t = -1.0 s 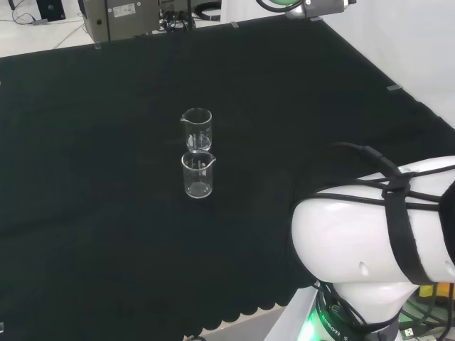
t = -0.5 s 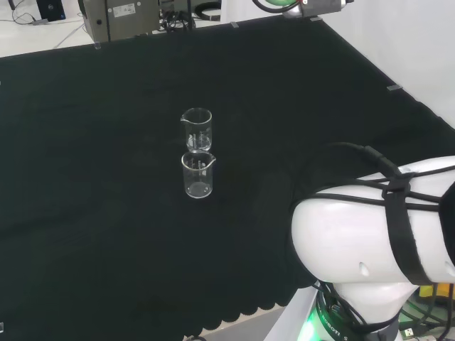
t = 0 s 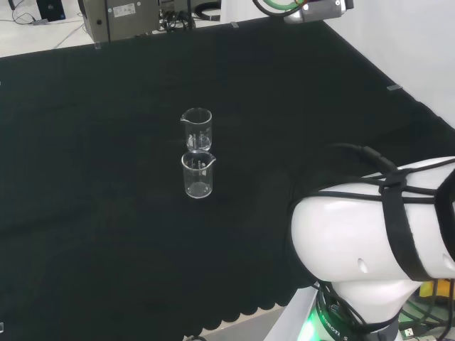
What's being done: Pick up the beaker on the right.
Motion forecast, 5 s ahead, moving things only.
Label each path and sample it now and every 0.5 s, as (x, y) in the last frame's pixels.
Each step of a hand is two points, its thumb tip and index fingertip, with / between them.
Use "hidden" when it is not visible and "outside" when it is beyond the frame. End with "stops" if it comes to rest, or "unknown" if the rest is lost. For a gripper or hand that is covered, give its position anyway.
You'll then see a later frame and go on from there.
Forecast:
robot hand: outside outside (220, 37)/(230, 13) (218, 71)/(225, 39) (215, 89)/(218, 57) (212, 107)/(211, 76) (209, 118)/(206, 87) (206, 125)/(202, 93) (203, 132)/(198, 99) (198, 134)/(194, 102) (193, 136)/(191, 104)

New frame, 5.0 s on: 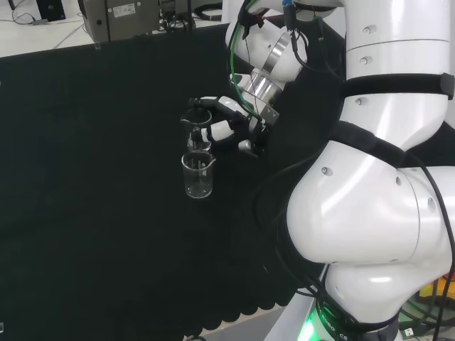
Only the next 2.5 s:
clear glass beaker: (198, 129) (196, 130) (195, 130) (195, 129) (197, 114) (200, 99)
robot hand: (193, 136)/(191, 104) (189, 138)/(186, 106) (186, 138)/(184, 110) (184, 136)/(184, 115) (185, 122)/(186, 100) (186, 109)/(188, 83)

